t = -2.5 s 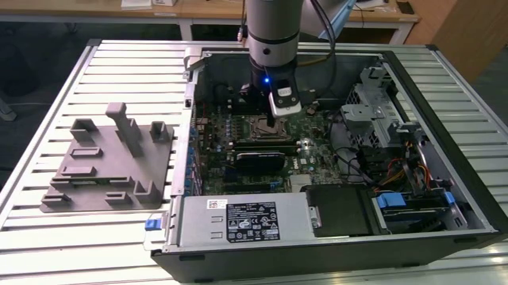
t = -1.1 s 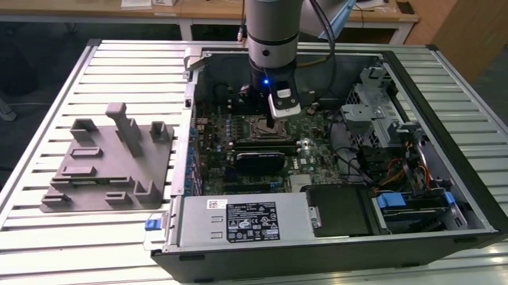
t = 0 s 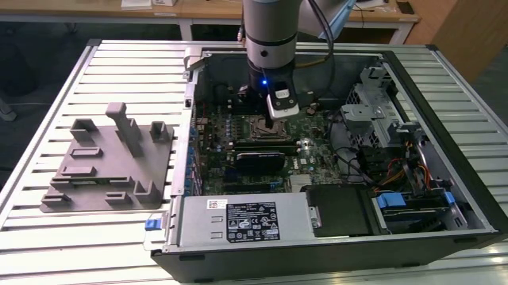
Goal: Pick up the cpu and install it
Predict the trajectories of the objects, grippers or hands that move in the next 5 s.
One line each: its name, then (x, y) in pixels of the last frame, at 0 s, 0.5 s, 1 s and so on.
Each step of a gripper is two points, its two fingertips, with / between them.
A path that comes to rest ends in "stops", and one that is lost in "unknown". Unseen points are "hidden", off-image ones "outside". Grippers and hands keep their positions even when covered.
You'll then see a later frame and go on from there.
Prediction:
gripper: (269, 128)/(269, 128) (269, 129)/(269, 129) (268, 130)/(268, 130) (269, 132)/(268, 132) (269, 134)/(268, 134) (267, 136)/(267, 136) stops

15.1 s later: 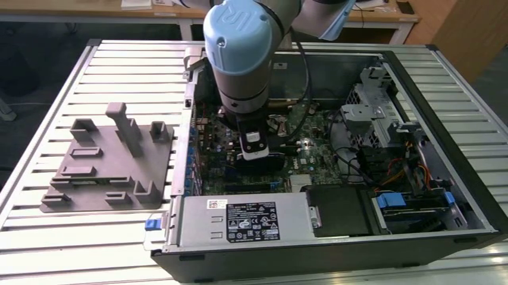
gripper: (249, 141)/(249, 141) (249, 142)/(249, 141) (249, 140)/(249, 140) (249, 138)/(249, 138) (250, 136)/(250, 136) (250, 133)/(250, 133) (250, 131)/(250, 131) (250, 131)/(250, 131) (252, 131)/(251, 131) (256, 131)/(256, 131) (261, 130)/(261, 130)

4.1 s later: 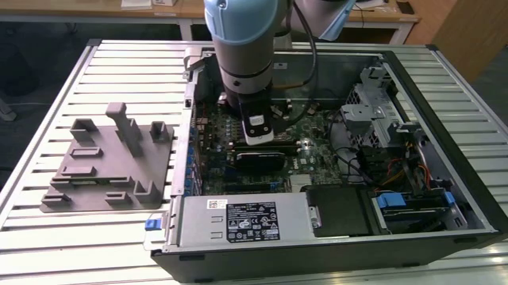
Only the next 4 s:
gripper: (252, 131)/(252, 131) (257, 131)/(257, 131) (262, 130)/(262, 130) (265, 129)/(265, 129) (267, 128)/(267, 128) (268, 126)/(268, 126) stops

